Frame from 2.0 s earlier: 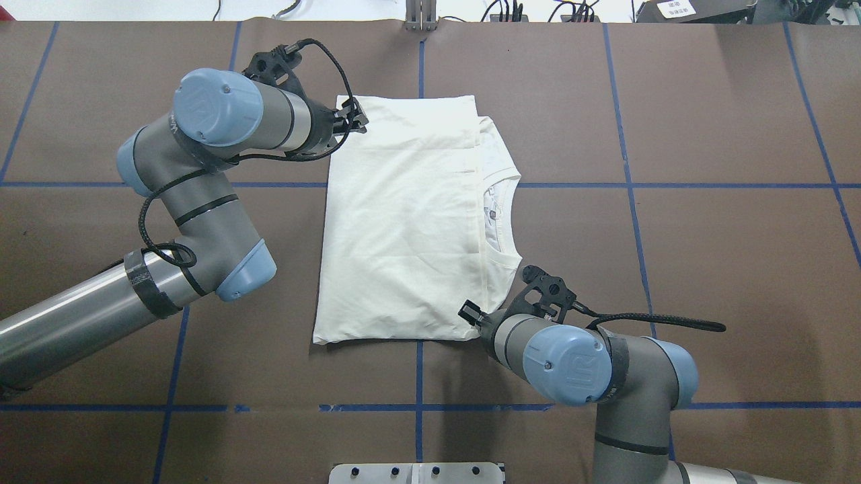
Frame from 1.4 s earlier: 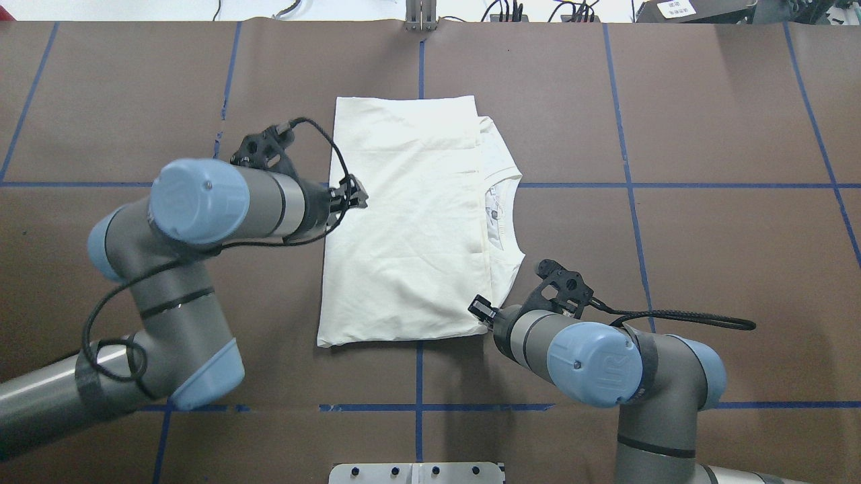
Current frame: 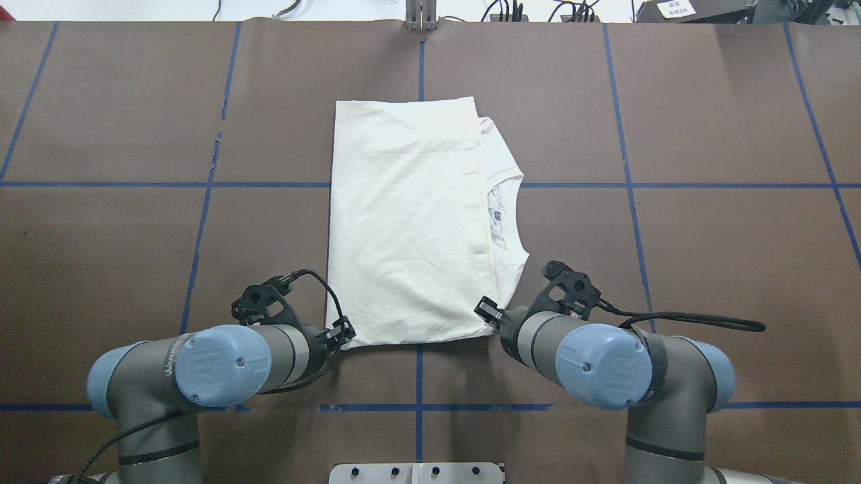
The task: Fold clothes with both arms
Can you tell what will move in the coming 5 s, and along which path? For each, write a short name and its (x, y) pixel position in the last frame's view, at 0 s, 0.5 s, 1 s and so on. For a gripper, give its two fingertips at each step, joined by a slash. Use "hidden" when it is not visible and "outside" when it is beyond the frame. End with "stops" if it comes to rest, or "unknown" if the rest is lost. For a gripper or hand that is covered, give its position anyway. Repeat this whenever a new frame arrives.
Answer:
white t-shirt: (420, 223) (420, 225) (416, 236) (416, 250) (417, 247) (417, 230) (419, 222) (419, 217) (419, 212) stops
robot's left gripper: (324, 351)/(349, 335) (327, 349)/(344, 339) (327, 352)/(328, 351) (339, 388)/(340, 388) (328, 295)/(329, 294) (320, 220)/(321, 220) (329, 189)/(329, 188) (318, 158)/(322, 156) (315, 163)/(330, 156) (341, 183)/(341, 183) (356, 245)/(356, 245)
robot's right gripper: (491, 318)/(493, 320) (490, 318)/(492, 319) (489, 318)/(491, 319) (505, 345)/(506, 347) (504, 303)/(505, 304) (482, 214)/(484, 215) (472, 195)/(474, 196) (471, 175)/(472, 176) (470, 171)/(472, 172) (466, 137)/(486, 150) (462, 110)/(503, 139)

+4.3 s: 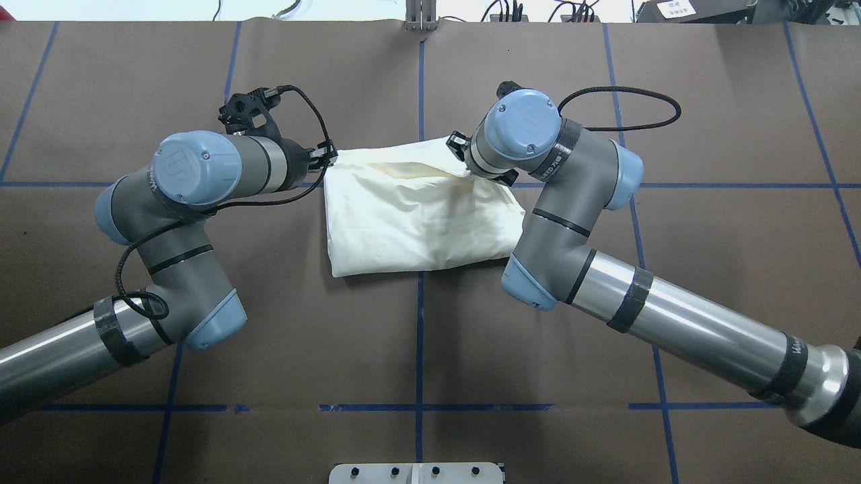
robot's left gripper: (324, 171)/(334, 167) (359, 218)/(359, 218) (352, 258)/(352, 257) (340, 242)/(340, 242) (323, 230)/(323, 230) (311, 231)/(312, 231) (264, 207)/(264, 207) (138, 162)/(138, 162) outside outside outside
robot's right gripper: (473, 160)/(476, 162) (461, 117)/(497, 141) (466, 111)/(507, 139) (471, 113)/(512, 142) (470, 114)/(512, 144) (468, 120)/(509, 149) (512, 129)/(554, 157) (646, 146)/(695, 161) (822, 133)/outside outside outside

